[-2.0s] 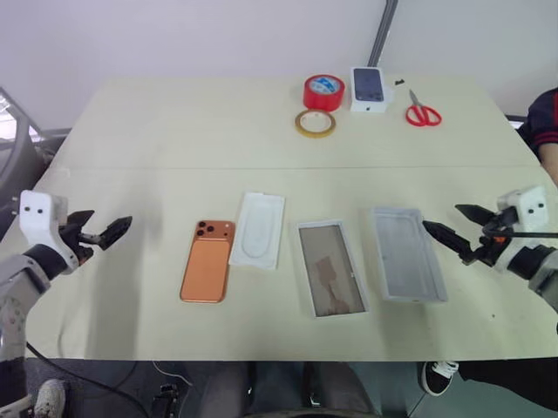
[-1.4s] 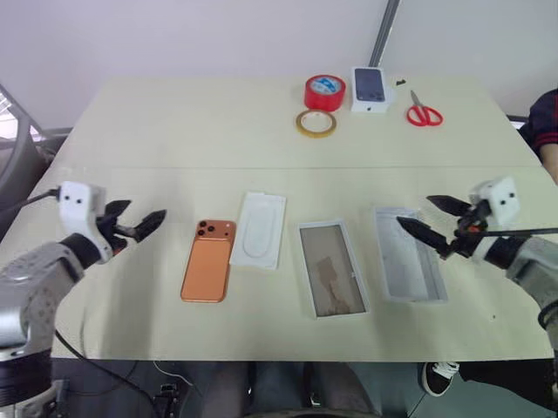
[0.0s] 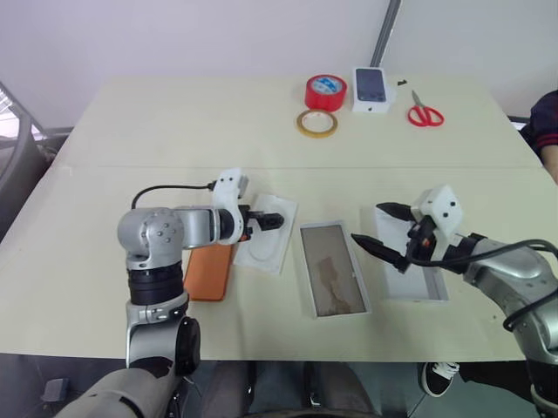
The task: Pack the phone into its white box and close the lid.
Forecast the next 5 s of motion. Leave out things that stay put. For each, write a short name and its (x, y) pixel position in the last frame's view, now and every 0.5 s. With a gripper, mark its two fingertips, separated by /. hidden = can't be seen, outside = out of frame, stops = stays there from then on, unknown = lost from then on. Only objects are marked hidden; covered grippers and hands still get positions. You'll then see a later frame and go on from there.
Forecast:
white insert tray: (266, 233) (276, 238) (267, 222) (264, 215) (267, 192) (294, 203) (294, 214) (305, 221) (305, 223) (310, 222) (319, 220)
white box base with brown interior: (332, 269) (336, 269) (334, 269) (339, 250) (316, 226) stops
left gripper: (284, 220)/(266, 221) (266, 223)/(265, 233) (256, 206)/(255, 212) (253, 200)/(249, 205) (251, 178)/(248, 183) (281, 186)/(278, 191) (282, 197)/(284, 205) (301, 197)/(291, 202) (248, 193)/(228, 188) (235, 226)/(217, 209) (241, 268)/(228, 242)
right gripper: (350, 234)/(376, 205) (347, 282)/(360, 241) (342, 341)/(341, 291) (340, 295)/(342, 289) (318, 268)/(319, 260) (350, 257)/(357, 229) (351, 253)/(359, 226) (347, 250)/(355, 223) (323, 212)/(325, 204) (312, 207)/(313, 204) (314, 218)/(316, 214)

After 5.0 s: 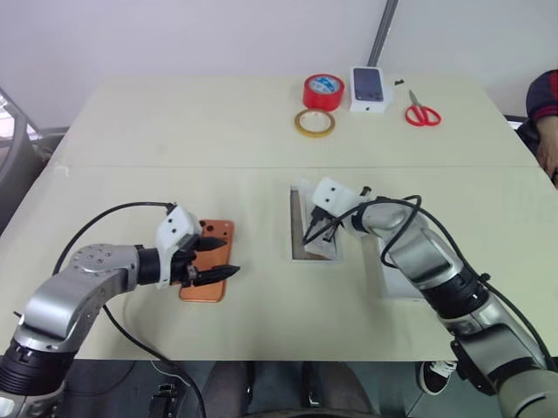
orange phone: (208, 260) (208, 260) (208, 260) (208, 260) (208, 260) (214, 260) (228, 258) (225, 260) (226, 262) (235, 230) (268, 204)
left gripper: (241, 268)/(228, 242) (244, 264)/(230, 239) (245, 257)/(230, 232) (230, 235)/(212, 214) (194, 253)/(166, 249) (223, 259)/(196, 260) (252, 259)/(220, 263) (245, 253)/(218, 263) (223, 257)/(214, 264) (226, 226)/(219, 233) (258, 201)/(252, 208)
right gripper: (314, 218)/(316, 214) (304, 219)/(305, 216) (301, 219)/(303, 216) (304, 216)/(306, 212) (256, 246)/(257, 243) (248, 252)/(249, 248) (247, 254)/(248, 251) (246, 254)/(247, 251) (247, 253)/(248, 250) (277, 228)/(278, 225) (323, 215)/(325, 213)

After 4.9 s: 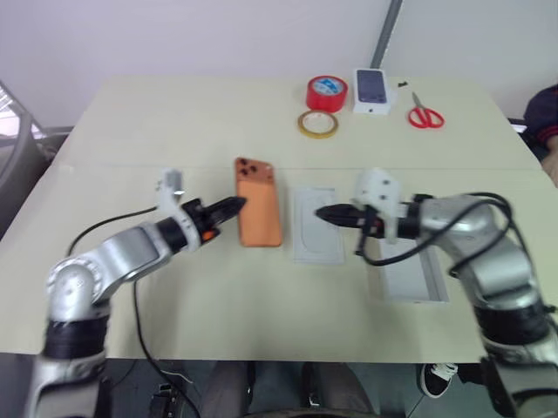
orange phone: (258, 202) (309, 211) (319, 220) (316, 224) (316, 224) (332, 233) (376, 259) stops
white insert tray: (316, 224) (316, 224) (316, 224) (316, 224) (316, 224) (332, 233) (376, 259) stops
white box base with brown interior: (317, 225) (317, 225) (317, 225) (317, 225) (317, 225) (333, 233) (377, 259) stops
white box lid with orange phone picture: (409, 254) (409, 254) (409, 254) (409, 254) (409, 254) (416, 258) (449, 266) (450, 266) (451, 266) (451, 266) (440, 263)
left gripper: (247, 200)/(242, 207) (300, 206)/(295, 212) (317, 202)/(299, 210) (288, 195)/(273, 201) (278, 215)/(276, 217) (309, 239)/(306, 239) (348, 263)/(345, 263) (348, 260)/(345, 261) (329, 245)/(326, 245) (316, 248)/(314, 246) (319, 256)/(317, 254)
right gripper: (315, 213)/(316, 211) (358, 224)/(359, 222) (367, 226)/(368, 223) (363, 222)/(364, 219) (350, 231)/(351, 227) (355, 242)/(356, 239) (398, 268)/(398, 265) (402, 271)/(404, 264) (412, 259)/(420, 246) (414, 257)/(440, 239) (400, 267)/(419, 261)

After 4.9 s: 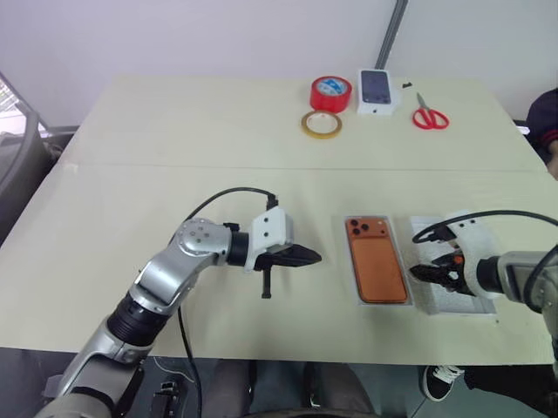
white box lid with orange phone picture: (451, 266) (397, 255) (343, 244) (318, 236) (352, 244) (347, 248) (354, 249) (369, 252) (381, 254) (385, 256) (385, 259)
left gripper: (322, 259)/(319, 257) (309, 245)/(307, 243) (297, 230)/(294, 229) (303, 227)/(300, 226) (350, 230)/(348, 229) (322, 231)/(319, 230) (322, 242)/(319, 241) (338, 252)/(336, 250) (349, 253)/(346, 251) (353, 256)/(350, 255) (350, 257)/(347, 256)
right gripper: (409, 270)/(429, 263) (365, 254)/(379, 251) (320, 238)/(330, 239) (305, 227)/(310, 232) (384, 215)/(404, 210) (387, 225)/(394, 222) (389, 238)/(390, 235) (397, 247)/(399, 244) (406, 252)/(408, 248) stops

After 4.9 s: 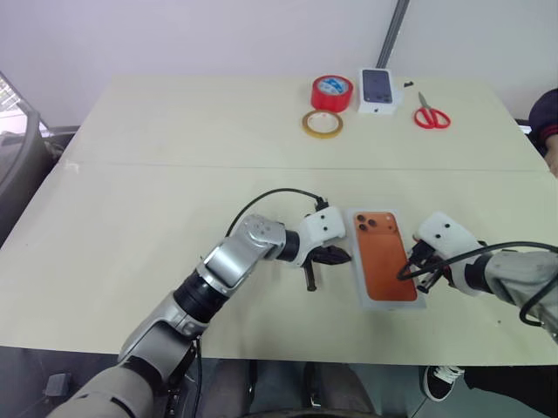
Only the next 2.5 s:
left gripper: (351, 259)/(349, 258) (344, 249)/(341, 249) (343, 236)/(340, 235) (358, 220)/(355, 218) (321, 204)/(318, 203) (229, 179)/(227, 179)
right gripper: (409, 255)/(411, 252) (412, 253)/(414, 249) (412, 254)/(413, 251) (400, 266)/(402, 264) (391, 239)/(393, 237) (386, 192)/(388, 189)

